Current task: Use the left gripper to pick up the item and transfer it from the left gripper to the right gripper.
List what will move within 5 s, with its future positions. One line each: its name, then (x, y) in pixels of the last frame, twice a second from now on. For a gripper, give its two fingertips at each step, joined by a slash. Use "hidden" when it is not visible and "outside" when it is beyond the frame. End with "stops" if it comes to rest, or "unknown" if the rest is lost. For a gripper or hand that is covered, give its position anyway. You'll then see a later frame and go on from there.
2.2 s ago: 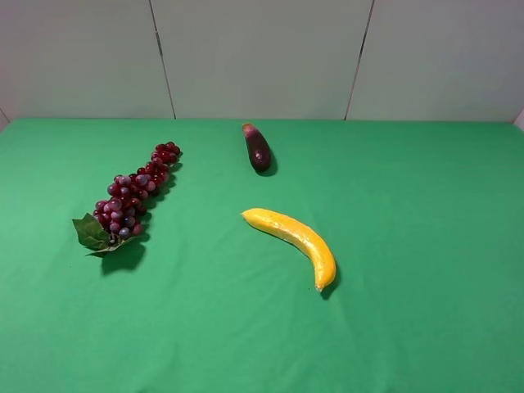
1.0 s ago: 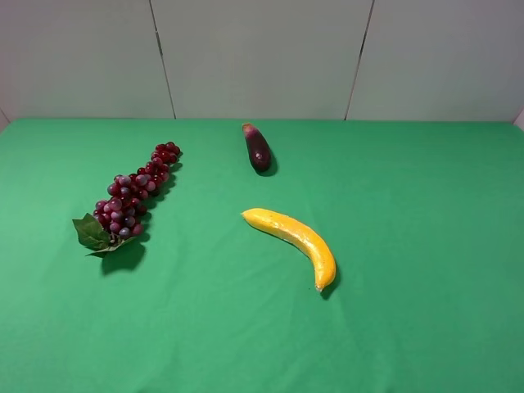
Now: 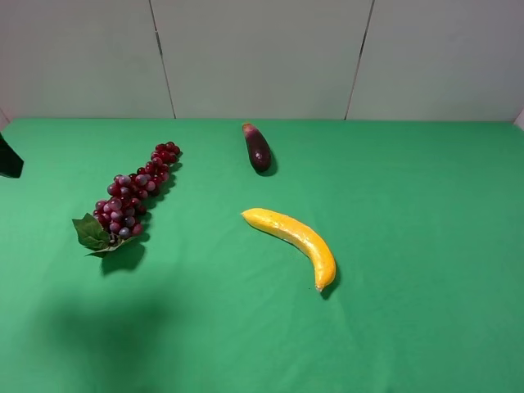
bunch of purple grapes: (130, 196) (130, 196) (130, 196) (131, 195) (129, 189) (120, 179) (91, 156) (98, 107) (134, 89) (203, 107) (274, 122)
left gripper: (20, 177)/(0, 180) (86, 203)/(25, 202) (137, 227)/(80, 219) (140, 234)/(102, 224) (129, 224)/(110, 216) (120, 207)/(101, 199) (93, 166)/(76, 158) (101, 102)/(85, 95) (136, 86)/(119, 81) (198, 113)/(184, 105) (255, 133)/(243, 122)

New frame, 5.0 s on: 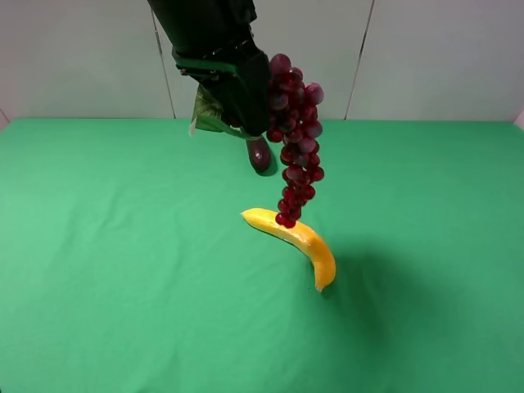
bunch of purple grapes: (280, 124) (277, 124) (276, 123) (275, 121) (278, 110) (281, 99) (282, 93) (282, 93) (262, 126) (262, 138) (261, 149)
yellow banana: (300, 237) (300, 237) (300, 237) (300, 237) (300, 237) (300, 237) (300, 237) (300, 237) (300, 237) (301, 244) (302, 250)
left gripper: (260, 135)/(248, 123) (255, 136)/(244, 123) (252, 136)/(243, 123) (253, 136)/(243, 123) (261, 126)/(250, 114) (269, 116)/(256, 105) (273, 111)/(260, 100) (273, 111)/(260, 100) (278, 115)/(244, 93) outside outside
right gripper: outside outside (395, 179)/(458, 141) (321, 196)/(374, 151) (298, 185)/(348, 144) (278, 173)/(324, 136) (270, 163)/(305, 134) (283, 155)/(295, 142) (283, 156)/(295, 143) (276, 147)/(286, 133) (270, 139)/(278, 124)

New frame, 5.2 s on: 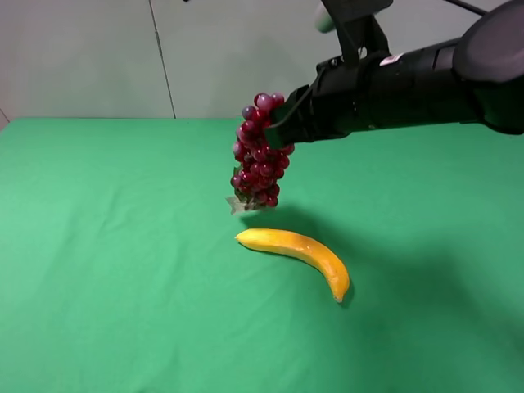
bunch of purple grapes: (261, 154) (269, 133) (277, 113) (281, 103) (283, 100) (293, 96) (329, 99) (361, 111) (386, 133) (381, 180) (394, 207)
right gripper: (267, 135)/(274, 120) (277, 106)/(283, 89) (288, 78)/(291, 58) (294, 62)/(296, 42) (295, 58)/(297, 38) (304, 53)/(306, 35) (340, 57)/(343, 40) (372, 71)/(376, 56) (396, 99)/(401, 86) (392, 153)/(400, 142) (407, 185)/(416, 178)

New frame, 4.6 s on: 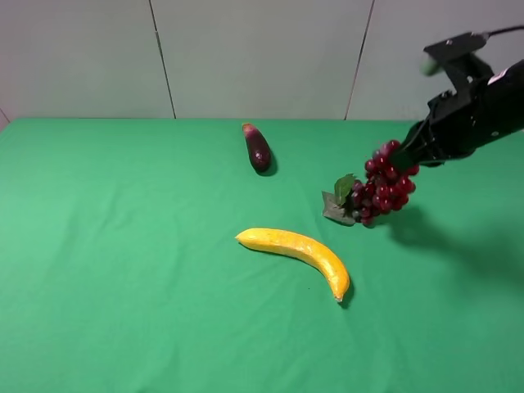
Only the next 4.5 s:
bunch of purple grapes: (380, 187) (396, 210) (412, 226) (415, 233) stops
right gripper: (391, 160)/(399, 150) (410, 189)/(419, 182) (407, 217)/(451, 201) (416, 211)/(477, 190) outside outside outside outside outside outside

